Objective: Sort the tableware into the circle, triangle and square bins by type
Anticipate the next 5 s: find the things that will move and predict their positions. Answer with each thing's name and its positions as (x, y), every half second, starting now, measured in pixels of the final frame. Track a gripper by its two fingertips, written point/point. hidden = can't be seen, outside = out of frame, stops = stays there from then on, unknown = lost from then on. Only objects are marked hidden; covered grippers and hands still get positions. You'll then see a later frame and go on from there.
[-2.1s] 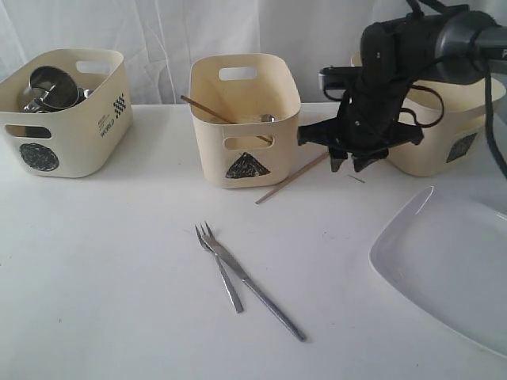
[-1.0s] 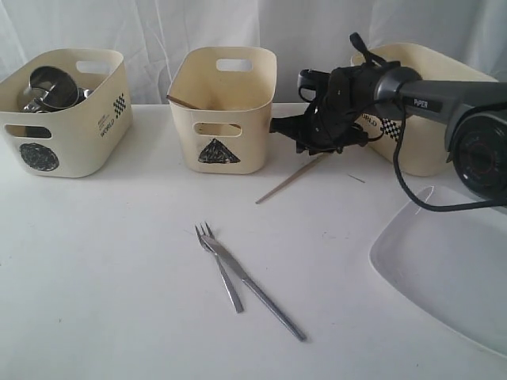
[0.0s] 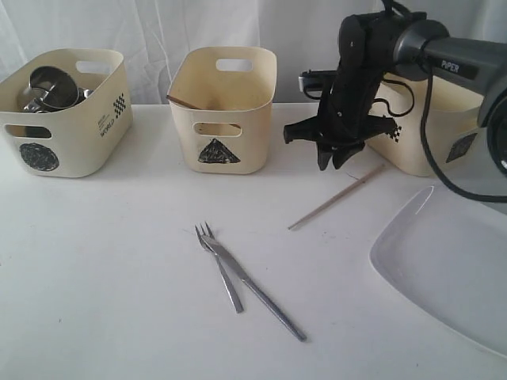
wooden chopstick: (338, 196) (338, 196) (338, 196) (337, 196) (329, 198) (309, 194) (302, 130) (288, 41) (271, 36) (251, 59) (232, 85)
robot's right gripper: (321, 167)/(334, 166) (314, 168)/(347, 171) (312, 170)/(342, 186) (321, 196)/(348, 211) (322, 208)/(327, 209) (303, 195)/(307, 195) (304, 138)/(309, 138) (281, 14)/(286, 14) (268, 22)/(272, 23) (243, 45)/(247, 45) (220, 59)/(240, 58)

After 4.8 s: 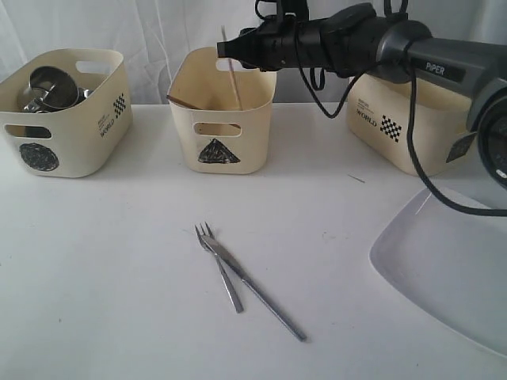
wooden chopstick: (234, 77) (230, 98) stops
steel table knife: (252, 286) (252, 286) (252, 286) (252, 286) (252, 286) (252, 286) (255, 283) (252, 269) (244, 234) (243, 152) (242, 70)
robot's right gripper: (230, 50)/(248, 49) (233, 83)/(239, 82) (275, 146)/(276, 146) (258, 289)/(258, 289) (222, 279)/(254, 257) (242, 302)/(271, 279) (255, 298)/(261, 293) (248, 269)/(254, 264) (231, 234)/(238, 230) (247, 107)/(252, 110) (237, 38)/(240, 43)

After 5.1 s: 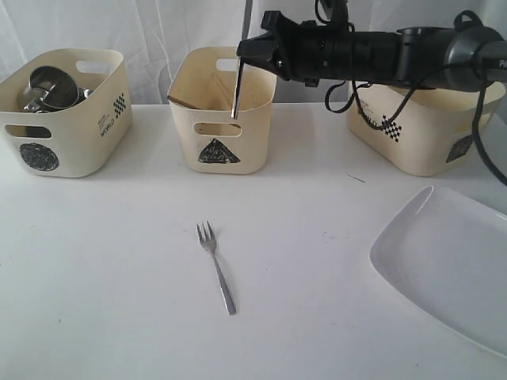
steel table knife: (242, 54) (245, 60) (248, 66) (250, 70) hidden hidden hidden hidden hidden hidden hidden
small steel fork: (217, 266) (217, 266) (217, 266) (217, 266) (217, 266) (217, 266) (213, 267) (219, 190) (243, 40) (207, 25) hidden
robot's right gripper: (238, 49)/(242, 53) (243, 13)/(247, 16) (238, 62)/(243, 63) (232, 71)/(244, 72) (264, 137)/(264, 137) (200, 269)/(229, 252) (208, 278)/(220, 271) (223, 238)/(228, 235) (239, 44)/(244, 44) (219, 69)/(223, 69) (239, 60)/(256, 64)

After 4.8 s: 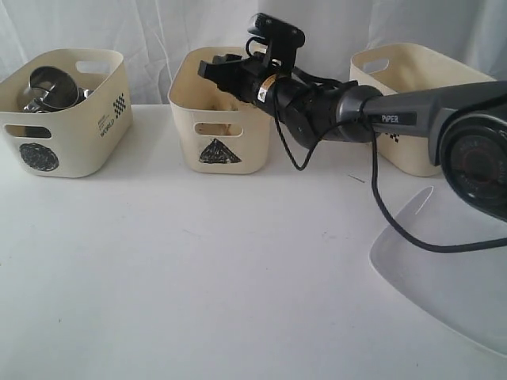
white square plate: (466, 271) (466, 271) (466, 271) (466, 271) (464, 270) (459, 272) (442, 280) (441, 281) (412, 285) (382, 289) (382, 238)
robot's right gripper: (215, 61)/(236, 67) (338, 99)/(338, 99) outside outside outside outside (497, 256)/(500, 258) (489, 241)/(503, 248) (456, 250)/(461, 253) (452, 256)/(453, 258) (459, 215)/(460, 217)

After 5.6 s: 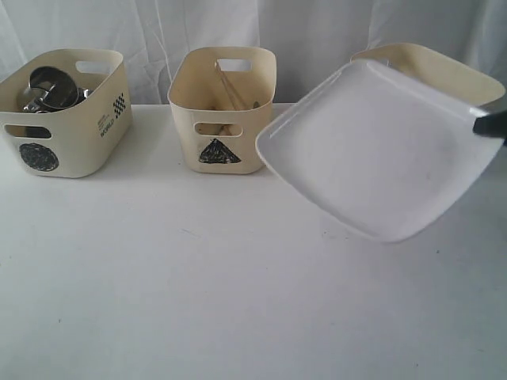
white square plate: (379, 148) (436, 42) (477, 4) (437, 67) (432, 80) stops
cream bin with square mark: (421, 108) (421, 108) (421, 108) (412, 104) stops
robot's right gripper: (473, 132)/(474, 134) outside outside (502, 37)/(505, 37) outside outside outside outside outside outside outside

